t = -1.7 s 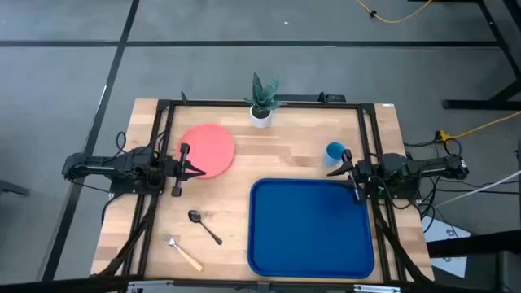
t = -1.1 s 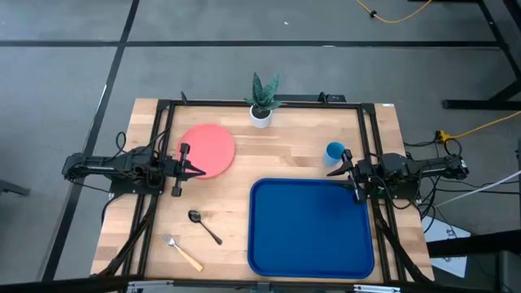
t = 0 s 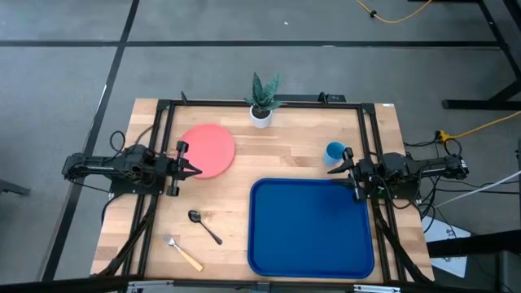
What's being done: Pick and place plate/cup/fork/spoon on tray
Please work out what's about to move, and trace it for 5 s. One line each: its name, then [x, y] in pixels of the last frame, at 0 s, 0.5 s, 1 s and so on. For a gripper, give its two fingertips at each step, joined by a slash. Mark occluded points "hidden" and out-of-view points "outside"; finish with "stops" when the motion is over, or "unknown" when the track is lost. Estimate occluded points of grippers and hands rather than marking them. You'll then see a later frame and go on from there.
robot's left gripper: [201, 172]/[201, 172] [200, 170]/[200, 170] [203, 160]/[203, 160] [203, 160]/[203, 160] stops
robot's right gripper: [329, 180]/[328, 173] [338, 167]/[337, 160] [345, 122]/[350, 115] [341, 139]/[345, 134] [337, 166]/[338, 160] [336, 158]/[337, 153] [337, 153]/[338, 147] [337, 151]/[339, 145] [336, 154]/[338, 149] [327, 156]/[328, 156] [348, 190]/[348, 190]

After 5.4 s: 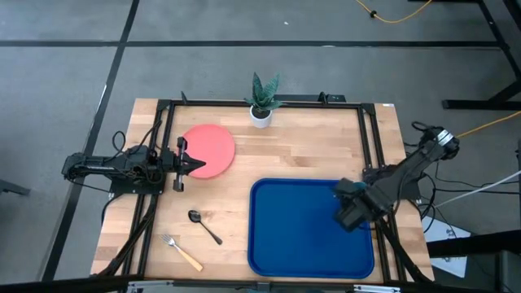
light blue cup: [355, 194] [353, 194] [349, 195] [345, 198] [348, 197] [348, 195] [348, 195] [348, 195] [349, 195] [350, 198] [351, 200]
robot's right gripper: [350, 201]/[350, 201] [349, 204]/[350, 204] [343, 207]/[344, 206] [342, 208]/[343, 207] [345, 206]/[346, 205] [346, 208]/[347, 207] [346, 208]/[347, 207] [342, 212]/[347, 206] [342, 211]/[349, 203] [314, 198]/[319, 189] [298, 194]/[297, 182]

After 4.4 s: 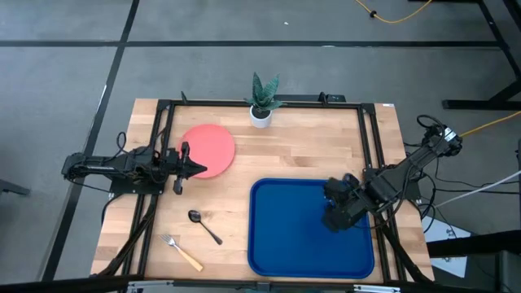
robot's left gripper: [207, 169]/[207, 169] [205, 163]/[205, 163] [212, 173]/[212, 173] [211, 177]/[211, 178] [212, 176]/[212, 178] [209, 173]/[210, 180] [210, 173]/[211, 180] [211, 173]/[212, 180] stops
robot's right gripper: [322, 205]/[327, 197] [300, 194]/[300, 182] [303, 194]/[303, 183] [312, 190]/[313, 180] [312, 190]/[313, 180] [312, 190]/[314, 179] [330, 176]/[334, 166] [335, 177]/[338, 167] [334, 215]/[328, 205] [336, 199]/[331, 189] [331, 195]/[327, 185]

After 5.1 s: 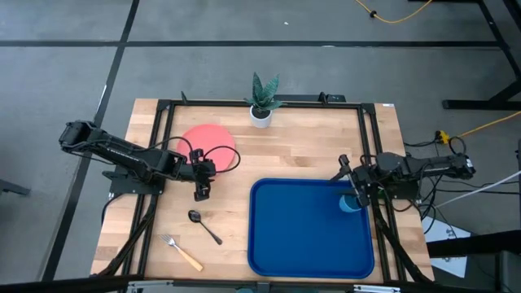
pink plate: [206, 151] [206, 151] [206, 151] [206, 151] [206, 151] [206, 151] [206, 151] [206, 151] [206, 151] [216, 157] [228, 165]
robot's left gripper: [215, 173]/[215, 180] [215, 174]/[216, 180] [215, 174]/[216, 180] [215, 174]/[216, 181] [215, 175]/[216, 182] [217, 175]/[218, 182] [224, 169]/[226, 176] [225, 170]/[227, 177] [223, 169]/[225, 175] [220, 168]/[222, 174] [230, 171]/[230, 171]
robot's right gripper: [331, 193]/[327, 184] [327, 186]/[325, 176] [327, 185]/[325, 175] [333, 179]/[331, 169] [329, 182]/[327, 172] stops

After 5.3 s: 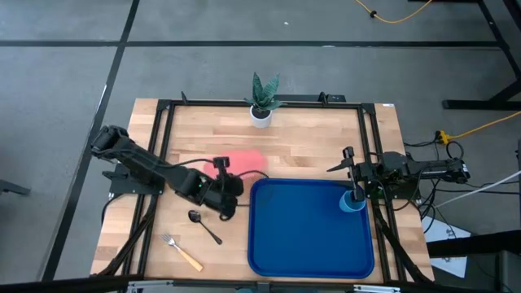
pink plate: [235, 170] [264, 194] [281, 209] [295, 216] [303, 219] [302, 220] [296, 220] [290, 221] stops
robot's left gripper: [241, 179]/[241, 180] [262, 211]/[262, 211] [276, 227]/[276, 227] [284, 236]/[284, 236] [290, 233]/[290, 233] [293, 239]/[292, 240] [292, 239]/[291, 241] [269, 212]/[268, 213] [263, 204]/[262, 206] [257, 201]/[257, 202] [262, 209]/[261, 211]

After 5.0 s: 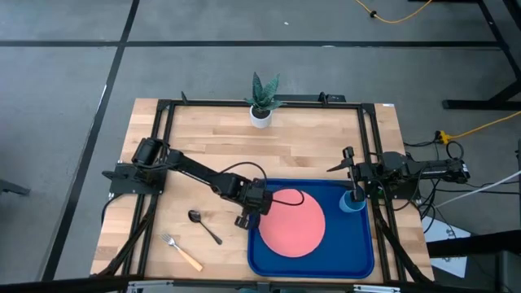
pink plate: [291, 223] [291, 223] [298, 226] [304, 230] [304, 230] [304, 230] [306, 230] stops
robot's left gripper: [262, 209]/[261, 211] [261, 210]/[260, 211] [259, 212]/[259, 214] [272, 219]/[271, 221] [265, 226]/[264, 227] [268, 230]/[267, 231] [272, 230]/[271, 231] [269, 223]/[268, 224] [218, 206]/[218, 208] [206, 214]/[206, 215] [187, 227]/[187, 229]

